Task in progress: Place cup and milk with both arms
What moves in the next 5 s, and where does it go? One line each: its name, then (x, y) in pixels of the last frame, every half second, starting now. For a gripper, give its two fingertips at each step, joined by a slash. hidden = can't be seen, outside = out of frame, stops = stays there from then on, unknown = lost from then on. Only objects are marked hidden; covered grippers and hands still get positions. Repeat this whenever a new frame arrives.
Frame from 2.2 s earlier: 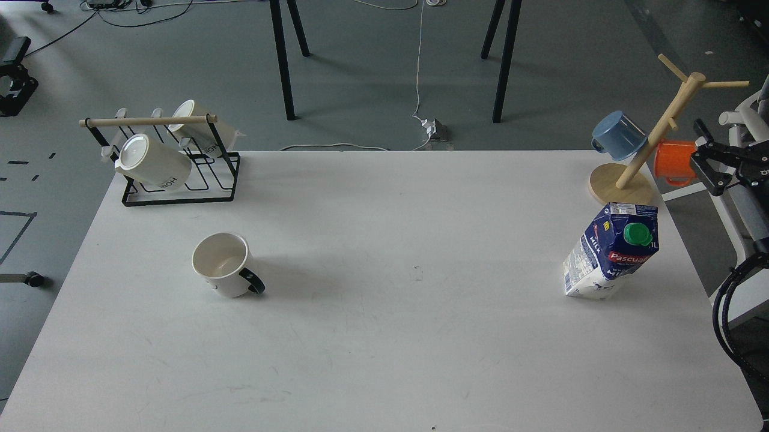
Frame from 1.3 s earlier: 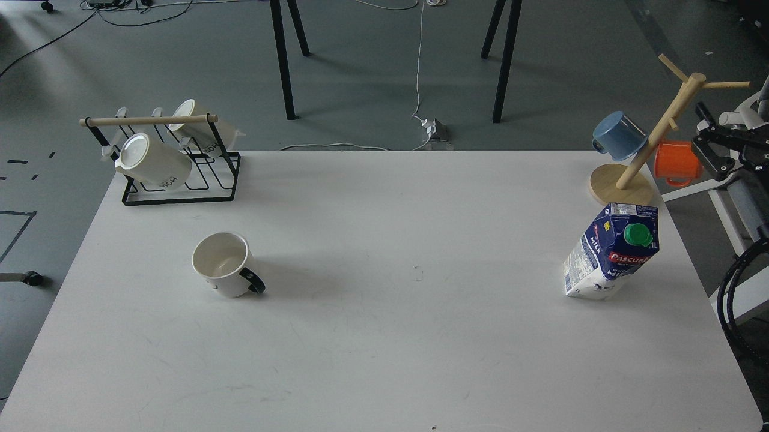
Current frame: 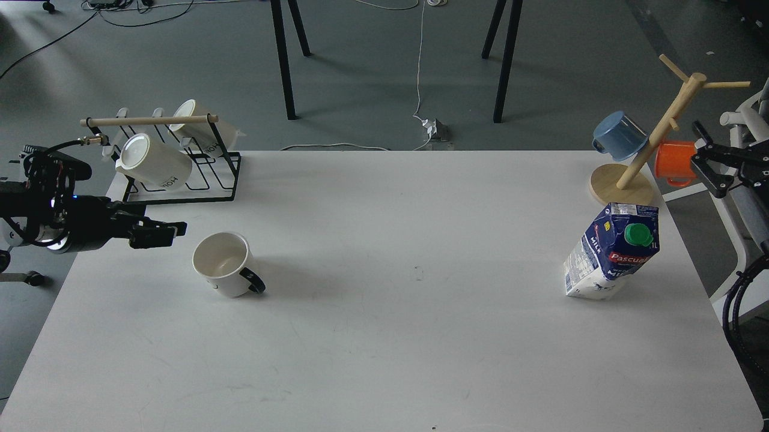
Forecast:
white mug with black handle: (226, 265) (226, 265) (226, 265) (223, 266) (225, 256) (289, 252) (362, 285) (363, 292) (363, 298) stops
robot's left gripper: (152, 249)/(116, 217) (193, 267)/(161, 237) (195, 268)/(164, 243) (184, 276)/(165, 261) (176, 272)/(176, 272) (262, 249)/(262, 249) (322, 281)/(320, 277) (330, 296)/(315, 278) (343, 199)/(318, 204) (259, 112)/(253, 142) (249, 139)/(244, 170)
robot's right gripper: outside/(699, 122) outside/(701, 125) outside/(702, 130) outside/(700, 134) (768, 114)/(697, 144) outside/(701, 146) outside/(704, 149) outside/(704, 149) outside/(710, 181) (756, 300)/(694, 310) (647, 314)/(595, 321)

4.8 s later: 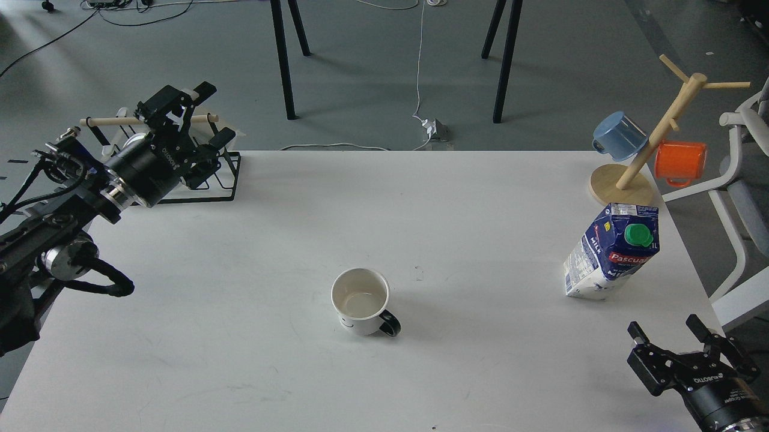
blue and white milk carton: (610, 251) (610, 251) (610, 251) (610, 251) (610, 251) (610, 251) (596, 247) (513, 251) (447, 272) stops
robot's left gripper: (250, 138)/(246, 169) (250, 138)/(245, 170) (253, 141)/(248, 173) (251, 145)/(246, 176) (250, 152)/(245, 183) (245, 156)/(240, 187) (244, 157)/(240, 189) (246, 161)/(241, 192) (241, 171)/(236, 202) stops
robot's right gripper: (682, 318)/(628, 324) (641, 301)/(590, 307) (651, 280)/(598, 284) (650, 274)/(598, 279) (640, 263)/(589, 266) (625, 252)/(585, 256) (611, 251)/(587, 253) (514, 255)/(492, 264) (460, 271)/(439, 283) (469, 272)/(426, 300) (470, 282)/(426, 310)

